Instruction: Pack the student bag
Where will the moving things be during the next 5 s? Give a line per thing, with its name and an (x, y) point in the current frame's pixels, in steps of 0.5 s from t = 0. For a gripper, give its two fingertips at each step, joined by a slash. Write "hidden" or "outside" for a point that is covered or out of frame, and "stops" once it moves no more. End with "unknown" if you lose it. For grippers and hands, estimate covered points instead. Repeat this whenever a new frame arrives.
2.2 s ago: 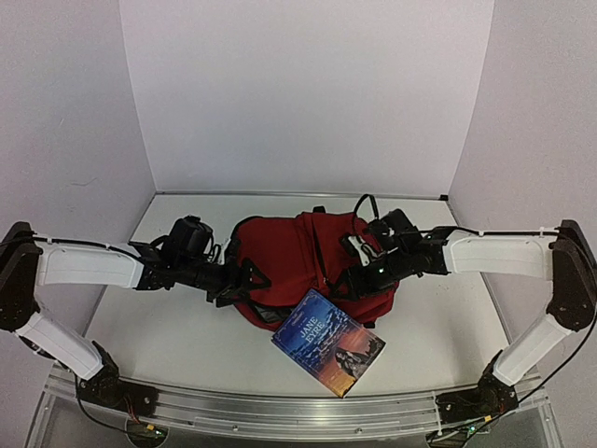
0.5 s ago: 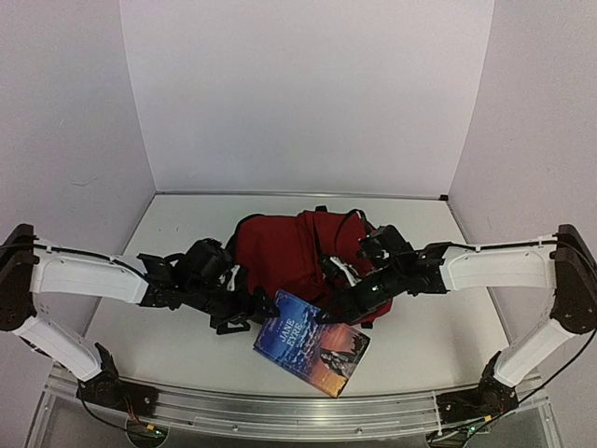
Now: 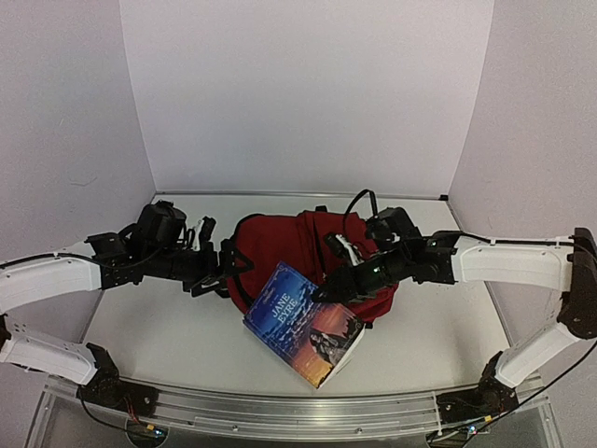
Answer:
Jane Eyre paperback book: (303, 325) (305, 343) (307, 360) (307, 360) (306, 360) (304, 358) (312, 296) (311, 221) (304, 178) (301, 163) (288, 160)
robot's left gripper: (225, 282)/(252, 265) (237, 250)/(258, 233) (249, 275)/(271, 258) (247, 349)/(272, 340) (263, 352)/(276, 347) (262, 352)/(272, 349) (233, 301)/(261, 288) (224, 224)/(246, 203) (269, 200)/(286, 178) (277, 188)/(292, 165) (278, 163)/(284, 154)
robot's right gripper: (315, 296)/(318, 297) (328, 207)/(329, 207) (327, 223)/(335, 228) (348, 340)/(368, 345) (339, 345)/(353, 352) (340, 347)/(343, 349) (350, 298)/(353, 300) (356, 191)/(360, 194) (332, 167)/(335, 171) (332, 150)/(334, 155) (333, 157)/(334, 162)

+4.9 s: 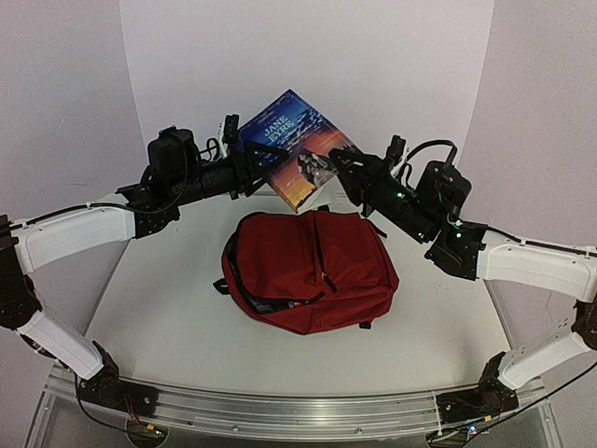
Jane Eyre paperback book: (298, 151) (260, 184) (213, 202) (177, 204) (174, 212) (186, 221) (207, 239) (231, 240) (234, 262) (253, 260) (269, 237)
red backpack: (311, 270) (311, 270) (311, 270) (311, 270) (311, 270) (312, 264) (313, 253) (312, 256) stops
robot's left gripper: (278, 168)/(287, 154) (272, 173)/(277, 166) (188, 197)/(192, 192) (157, 200)/(162, 194) (156, 205)/(161, 198) (161, 207)/(165, 201) (188, 229)/(192, 222) (212, 228)/(215, 222) (216, 259)/(218, 252) (239, 245)/(242, 238) (255, 224)/(258, 218)
robot's right gripper: (332, 156)/(333, 162) (336, 159)/(347, 185) (288, 214)/(324, 217) (255, 301)/(285, 274) (266, 299)/(288, 267) (271, 261)/(271, 261) (309, 198)/(309, 198) (307, 209)/(307, 209) (308, 204)/(308, 204) (307, 209)/(307, 209) (308, 217)/(308, 217)

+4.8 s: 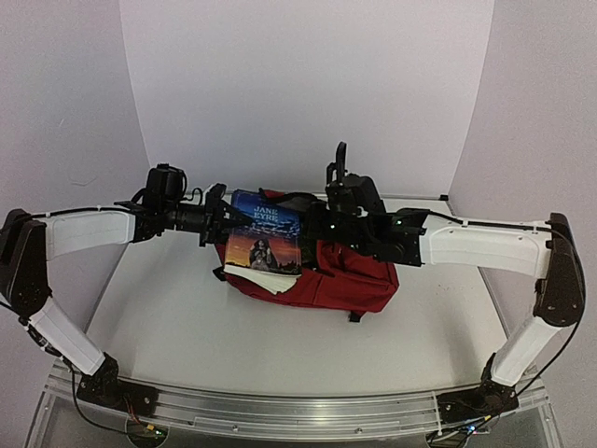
Jane Eyre paperback book: (264, 240) (274, 233) (282, 235) (288, 247) (294, 252) (303, 248) (311, 245) (315, 245) stops
robot's left gripper: (248, 228)/(250, 221) (259, 219)/(261, 213) (268, 226)/(270, 219) (270, 245)/(273, 239) (280, 250)/(284, 244) (299, 242)/(303, 236) (295, 244)/(299, 239) (287, 246)/(292, 241) (302, 239)/(306, 234) (299, 241)/(310, 231) (278, 235)/(294, 224)
robot's right gripper: (310, 214)/(310, 214) (304, 222)/(304, 222) (308, 220)/(308, 220) (318, 210)/(318, 210) (306, 211)/(306, 211) (308, 213)/(308, 213) (332, 205)/(332, 205) (326, 203)/(326, 203) (310, 210)/(310, 210) (314, 209)/(314, 209) (317, 209)/(317, 209)

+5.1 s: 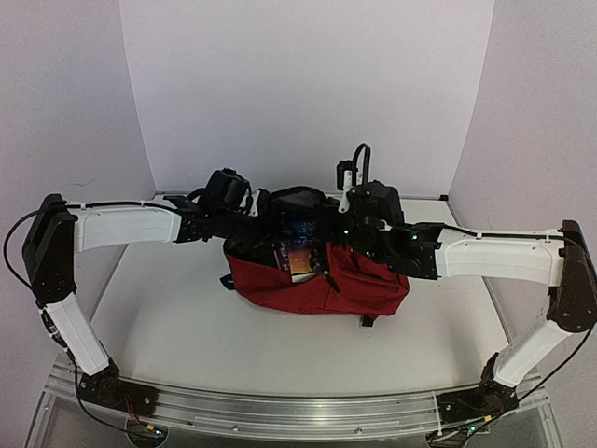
Jane Eyre paperback book: (315, 245) (316, 245) (329, 242) hidden hidden hidden hidden hidden hidden hidden hidden
robot's left gripper: (281, 246)/(297, 235) (289, 265)/(301, 258) (313, 257)/(320, 253) (261, 242)/(279, 233) (222, 258)/(244, 246) (301, 290)/(324, 289) (332, 297)/(357, 295) (328, 294)/(352, 288) (335, 292)/(341, 290) (328, 291)/(328, 291) (307, 288)/(308, 288)
robot's right gripper: (317, 209)/(317, 209) (317, 210)/(317, 210) (320, 212)/(320, 212) (308, 219)/(314, 219) (246, 258)/(279, 249) (333, 216)/(368, 222) (367, 220)/(398, 229) (380, 227)/(410, 236) (381, 238)/(411, 246) (376, 244)/(401, 246) (343, 287)/(366, 279)

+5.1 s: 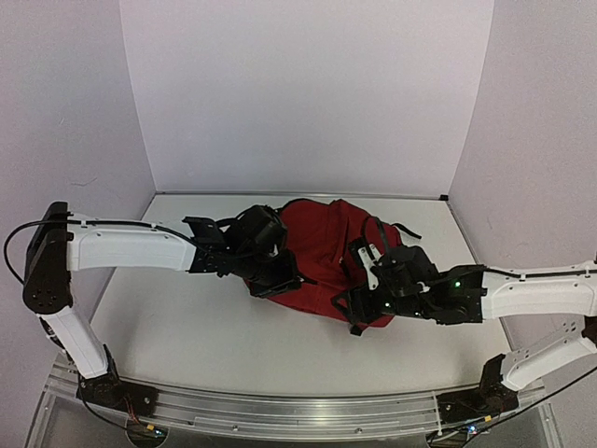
red backpack: (324, 262) (323, 264) (321, 264) (321, 265) (319, 269) (318, 271) (317, 273) (317, 276) (316, 284) (316, 291) (316, 289)
robot's left gripper: (298, 286)/(298, 286) (277, 278)/(278, 278) (272, 274)/(273, 274) (255, 257)/(255, 257) (232, 237)/(232, 237) (228, 252)/(229, 252) (226, 251)/(227, 250) (224, 253)/(224, 253) (225, 250)/(226, 249) (234, 248)/(234, 248) (230, 239)/(230, 239)
robot's right gripper: (335, 299)/(359, 288) (293, 290)/(319, 273) (292, 277)/(300, 271) (302, 275)/(302, 274) (312, 287)/(313, 286) (266, 260)/(291, 248) (227, 278)/(252, 259) (245, 272)/(245, 272) (257, 295)/(257, 295) (269, 315)/(269, 315) (237, 298)/(274, 280)

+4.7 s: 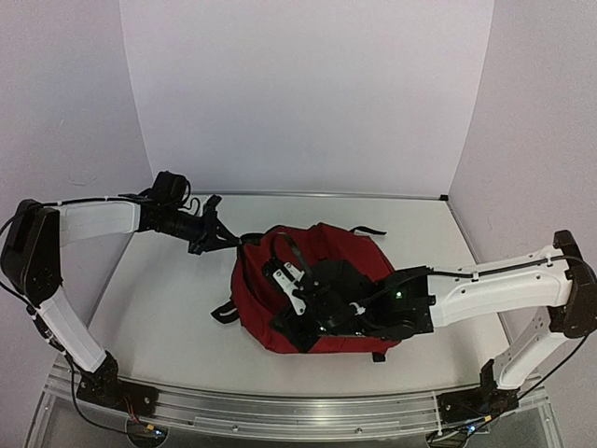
red backpack: (317, 291) (316, 287) (315, 285) (315, 285) (315, 285) (315, 285) (315, 292) (321, 301) stops
robot's left gripper: (237, 242)/(237, 242) (227, 242)/(227, 242) (226, 242)/(226, 242) (224, 237)/(224, 237) (224, 238)/(224, 238) (223, 239)/(223, 239) (226, 240)/(226, 240) (236, 246)/(237, 246) (249, 246)/(249, 246) (256, 253)/(256, 253) (253, 251)/(253, 250)
robot's right gripper: (270, 323)/(280, 315) (218, 271)/(256, 258) (230, 262)/(248, 254) (233, 280)/(233, 280) (217, 255)/(246, 246) (233, 267)/(242, 263) (244, 281)/(245, 281) (248, 301)/(248, 301) (256, 306)/(256, 306) (235, 308)/(262, 294) (224, 288)/(255, 277)

